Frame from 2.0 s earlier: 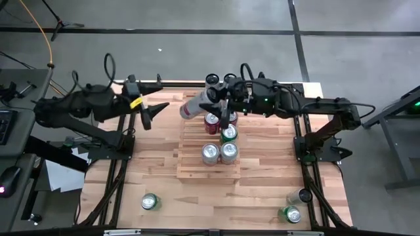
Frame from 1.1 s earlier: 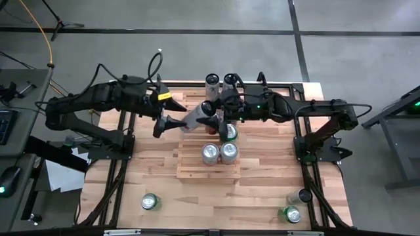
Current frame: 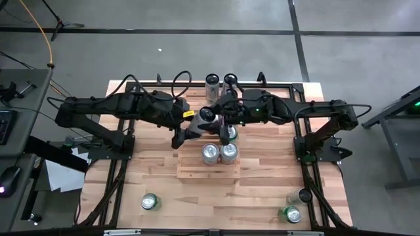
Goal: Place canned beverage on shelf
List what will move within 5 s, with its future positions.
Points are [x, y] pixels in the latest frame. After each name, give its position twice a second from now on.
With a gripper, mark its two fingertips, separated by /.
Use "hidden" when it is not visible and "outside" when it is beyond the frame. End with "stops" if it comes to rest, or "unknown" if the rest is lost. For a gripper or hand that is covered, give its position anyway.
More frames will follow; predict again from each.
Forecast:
tall white and pink can with black lid: [202, 123] [198, 117] [197, 119] [196, 119] [195, 119] [189, 109] [180, 95] [184, 92] [189, 90] [194, 89] [195, 89]
robot's left gripper: [201, 124]/[202, 137] [199, 115]/[200, 129] [193, 110]/[193, 124] [198, 116]/[197, 131] [197, 115]/[196, 126] [182, 102]/[184, 113] [178, 90]/[180, 97] [188, 87]/[191, 96] [192, 86]/[196, 94] [193, 84]/[197, 92] [194, 84]/[199, 93]
robot's right gripper: [198, 123]/[199, 111] [196, 118]/[198, 105] [196, 120]/[198, 109] [196, 123]/[196, 111] [197, 126]/[196, 112] [212, 115]/[210, 96] [220, 107]/[222, 88] [219, 109]/[223, 90] stops

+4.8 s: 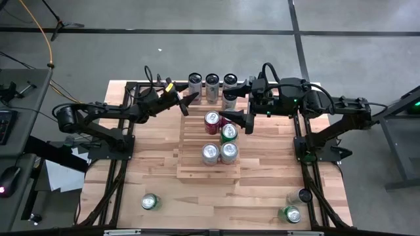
tall white and pink can with black lid: [195, 88] [195, 90] [196, 90] [197, 91] [197, 92] [197, 91] [199, 94] [200, 98] stops
robot's left gripper: [194, 84]/[198, 92] [194, 85]/[199, 94] [194, 85]/[199, 94] [195, 86]/[200, 97] [194, 85]/[201, 98] [193, 84]/[200, 97] [198, 93]/[201, 106] [191, 92]/[193, 107] [182, 97]/[177, 113] [180, 121]/[172, 139] [171, 103]/[161, 122]
robot's right gripper: [219, 112]/[222, 92] [219, 112]/[222, 93] [219, 112]/[222, 93] [219, 112]/[222, 93] [219, 112]/[222, 93] [219, 112]/[222, 93] [219, 112]/[222, 93] [219, 112]/[222, 92] [222, 112]/[225, 92] [229, 111]/[232, 90] [243, 127]/[243, 108]

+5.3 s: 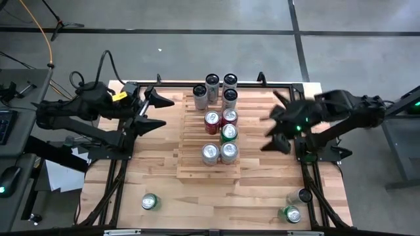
tall white and teal can with black lid: [299, 197] hidden hidden hidden hidden [274, 180] [228, 144] [210, 118] [202, 124] [196, 138] [190, 153]
robot's left gripper: [174, 104]/[166, 123] [180, 109]/[175, 127] [180, 109]/[175, 127] [180, 108]/[175, 126] [180, 108]/[175, 126] [180, 105]/[174, 125] [173, 94]/[163, 114] [172, 92]/[161, 110] [176, 90]/[174, 108] [175, 99]/[172, 115] [180, 134]/[179, 148]
robot's right gripper: [260, 149]/[263, 136] [288, 193]/[306, 189] [297, 198]/[317, 194] [296, 198]/[315, 194] [299, 199]/[310, 194] [287, 183]/[291, 174] [247, 146]/[246, 128] [223, 118]/[223, 105] [224, 118]/[224, 104] [216, 141]/[212, 127] [206, 150]/[201, 137]

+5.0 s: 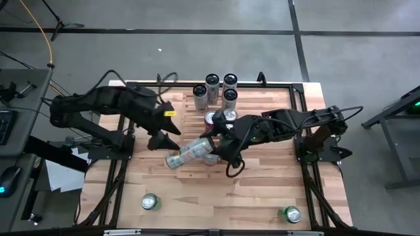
tall white and teal can with black lid: [190, 153] [191, 157] [188, 153] [190, 152] [182, 137] [167, 106] [175, 102] [187, 101] [193, 103] [199, 104] [197, 99]
robot's left gripper: [180, 134]/[179, 148] [188, 149]/[181, 161] [190, 157]/[185, 169] [191, 153]/[188, 161] [183, 144]/[180, 150] [166, 104]/[166, 113] [178, 101]/[178, 109] [188, 100]/[191, 108] [193, 102]/[198, 111] [199, 102]/[205, 111] [197, 97]/[203, 105]
robot's right gripper: [206, 150]/[201, 137] [207, 152]/[201, 139] [205, 150]/[199, 137] [207, 151]/[201, 138] [208, 139]/[204, 116] [230, 113]/[235, 90] [237, 115]/[246, 97] [236, 118]/[247, 101] stops

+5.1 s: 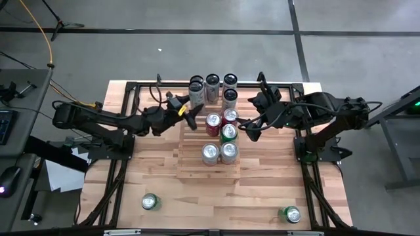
tall white and pink can with black lid: [198, 89] [195, 80] hidden hidden hidden hidden hidden hidden hidden hidden hidden
tall white and teal can with black lid: [197, 98] [195, 102] [188, 100] [177, 94] [165, 88] [162, 88] [165, 94] [165, 111] [165, 115] [169, 109] [181, 105]
robot's left gripper: [196, 95]/[203, 103] [196, 98]/[203, 106] [180, 90]/[187, 98] [161, 82]/[167, 90] [163, 84]/[169, 91] [165, 86]/[170, 94] [167, 88]/[171, 96] [173, 111]/[168, 121] [172, 114]/[166, 123] [177, 108]/[173, 118] [183, 102]/[182, 112]
robot's right gripper: [236, 119]/[247, 101] [237, 119]/[247, 101] [237, 119]/[247, 101] [237, 120]/[247, 101] [237, 120]/[247, 101] [236, 120]/[246, 101] [236, 120]/[246, 102] [233, 122]/[242, 103] [223, 125]/[229, 103] [197, 115]/[203, 95] [191, 101]/[200, 86]

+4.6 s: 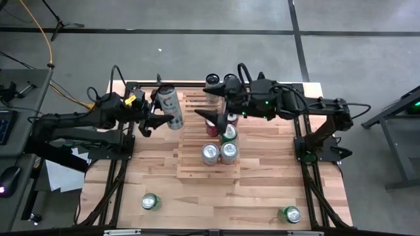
tall white and teal can with black lid: [170, 108] [184, 105] [193, 106] [193, 106] [199, 102] [205, 99] [207, 100] hidden hidden hidden hidden
robot's left gripper: [176, 106]/[174, 116] [187, 103]/[186, 113] [196, 102]/[195, 113] [196, 102]/[196, 112] [193, 98]/[192, 112] [162, 89]/[163, 102] [153, 87]/[153, 100] stops
robot's right gripper: [196, 110]/[203, 91] [187, 103]/[196, 87] [183, 100]/[192, 85] [186, 98]/[192, 89] [197, 92]/[202, 81] [199, 91]/[205, 80] [197, 96]/[203, 86] [196, 98]/[202, 88] [195, 100]/[202, 88] [195, 102]/[204, 87] [195, 94]/[205, 78]

